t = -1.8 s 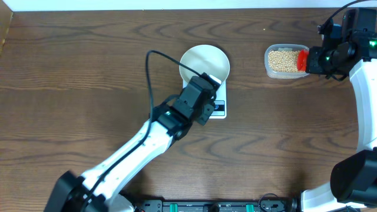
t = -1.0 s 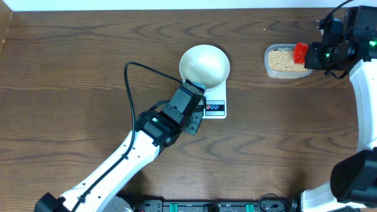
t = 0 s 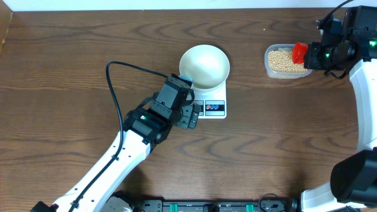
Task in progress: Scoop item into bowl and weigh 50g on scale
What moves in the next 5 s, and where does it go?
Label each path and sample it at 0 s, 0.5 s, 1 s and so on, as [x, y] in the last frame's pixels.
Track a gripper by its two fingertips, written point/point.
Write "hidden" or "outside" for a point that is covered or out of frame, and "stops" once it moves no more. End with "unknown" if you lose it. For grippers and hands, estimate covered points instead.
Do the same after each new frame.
red measuring scoop: [300, 54] [300, 55] [299, 55] [299, 56] [307, 53] [307, 54] [301, 58] [298, 59] [296, 60] [293, 61] [289, 60]
robot's right gripper: [306, 57]/[306, 57] [306, 57]/[306, 57] [306, 58]/[306, 58] [305, 60]/[305, 60] [322, 48]/[322, 48] [314, 52]/[314, 52] [305, 57]/[305, 57] [295, 67]/[295, 67] [293, 68]/[293, 68] [303, 64]/[303, 64] [294, 67]/[294, 67]

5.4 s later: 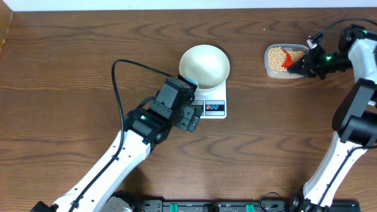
red measuring scoop: [285, 60] [287, 61] [291, 59] [294, 56] [297, 52] [292, 49] [255, 48] [225, 54] [209, 64] [203, 63] [203, 58]
robot's right gripper: [288, 70]/[288, 70] [293, 71]/[293, 71] [301, 70]/[301, 70] [302, 68]/[302, 68] [307, 65]/[307, 65] [299, 63]/[299, 63] [266, 56]/[266, 56] [234, 65]/[234, 65] [217, 74]/[217, 74] [213, 72]/[213, 72] [214, 71]/[214, 71]

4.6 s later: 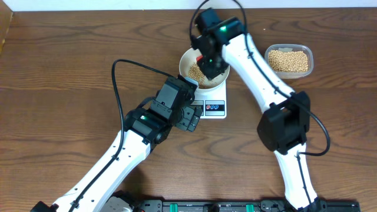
red measuring scoop: [203, 62] [203, 57] [205, 45] [241, 34] [283, 29] [291, 36] [289, 45] [288, 55] [284, 60] [280, 61] [279, 60]
robot's right gripper: [212, 72]/[212, 72] [214, 70]/[214, 70] [215, 57]/[215, 57] [246, 45]/[246, 45] [291, 39]/[291, 39] [299, 42]/[299, 42] [295, 55]/[295, 55] [293, 63]/[293, 63] [289, 69]/[289, 69] [283, 71]/[283, 71] [280, 69]/[280, 69]

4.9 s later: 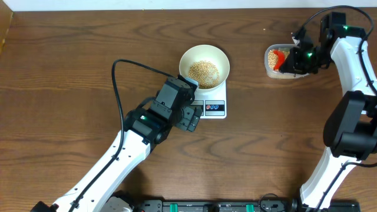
red measuring scoop: [278, 61] [283, 56] [287, 52] [280, 41] [252, 40] [229, 49] [217, 60] [214, 65] [213, 65] [212, 64] [211, 61]
robot's right gripper: [280, 69]/[280, 69] [290, 71]/[290, 71] [296, 63]/[296, 63] [289, 53]/[289, 53] [260, 53]/[260, 53] [239, 59]/[239, 59] [226, 72]/[226, 72] [223, 74]/[223, 74] [222, 75]/[222, 75] [222, 74]/[222, 74] [218, 70]/[218, 70]

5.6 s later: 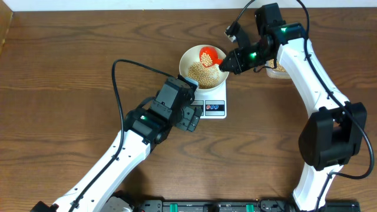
red measuring scoop: [210, 58] [210, 58] [210, 58] [208, 61] [206, 64] [213, 58] [205, 64] [206, 61] [207, 60] stops
robot's right gripper: [221, 67]/[221, 67] [221, 67]/[221, 67] [221, 67]/[221, 67] [217, 72]/[217, 72] [216, 74]/[216, 74] [223, 67]/[223, 67] [215, 73]/[215, 73] [215, 72]/[215, 72] [230, 62]/[230, 62] [227, 63]/[227, 63] [219, 68]/[219, 68]

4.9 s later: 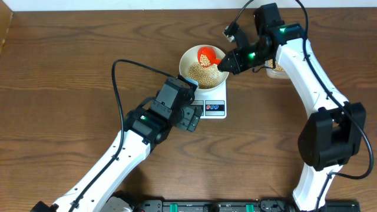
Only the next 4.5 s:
red measuring scoop: [209, 58] [207, 61] [209, 61] [209, 63] [210, 61] [215, 55] [210, 58] [207, 64] [214, 57] [220, 51]
robot's right gripper: [219, 67]/[219, 67] [217, 71]/[217, 71] [218, 71]/[218, 71] [218, 72]/[218, 72] [218, 71]/[218, 71] [227, 64]/[227, 64] [221, 67]/[221, 67] [216, 74]/[216, 74] [222, 68]/[222, 68] [232, 61]/[232, 61]

